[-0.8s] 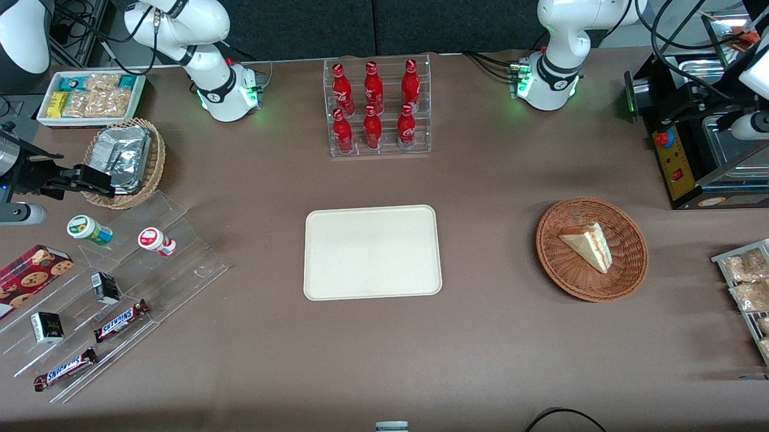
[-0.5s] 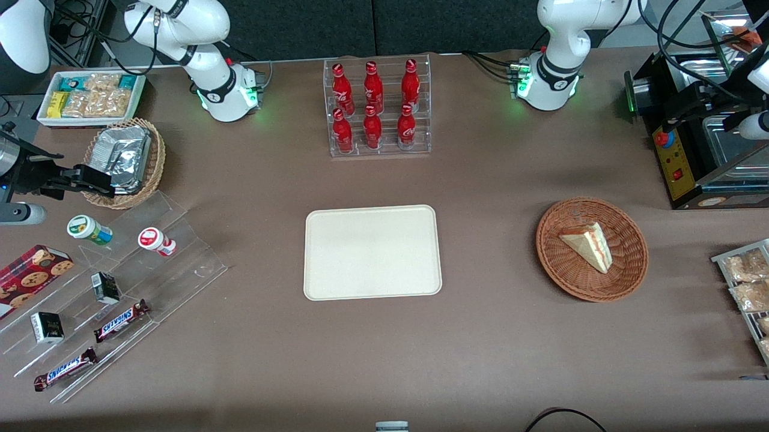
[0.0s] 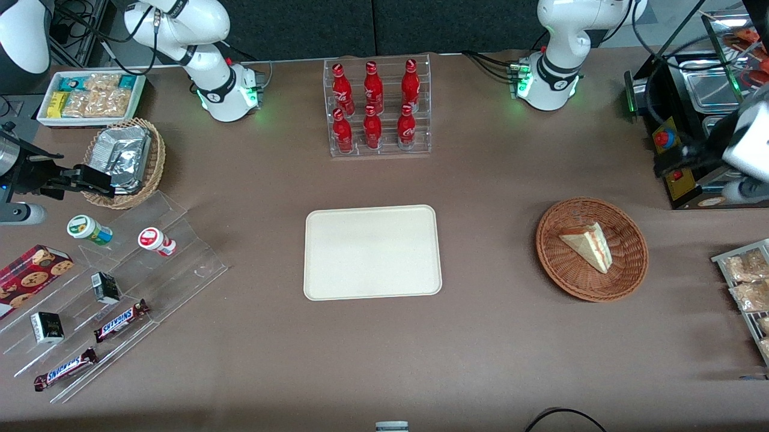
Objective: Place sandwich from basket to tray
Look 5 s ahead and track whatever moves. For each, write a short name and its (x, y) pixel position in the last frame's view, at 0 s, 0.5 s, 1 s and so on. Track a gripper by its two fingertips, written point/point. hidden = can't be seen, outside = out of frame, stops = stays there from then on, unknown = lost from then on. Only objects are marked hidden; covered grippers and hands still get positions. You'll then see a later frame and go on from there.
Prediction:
triangular sandwich: (589, 246) (589, 246) (589, 247) (589, 247) (589, 247) (590, 246) (582, 246) (525, 244) (468, 243) (414, 241) (397, 243)
gripper: (657, 173)/(708, 163) (623, 229)/(658, 209) (606, 240)/(627, 217) (594, 244)/(610, 220) (585, 246)/(599, 224) (588, 243)/(592, 236) (591, 232)/(595, 228) (544, 216)/(549, 213) (454, 207)/(460, 206) (411, 218)/(416, 217) (394, 222)/(399, 221)

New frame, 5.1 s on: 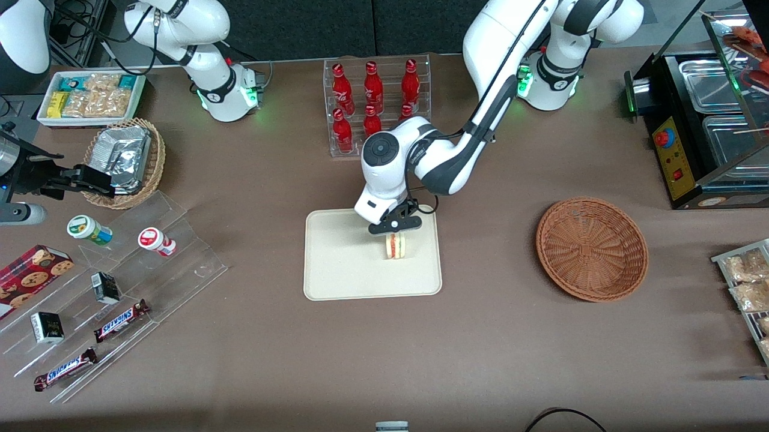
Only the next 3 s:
gripper: (393, 222)/(398, 221) (392, 225)/(397, 225) (381, 230)/(401, 227) (379, 227)/(414, 218) (433, 222)/(471, 205) (517, 199)/(562, 181) (603, 162)/(654, 154)

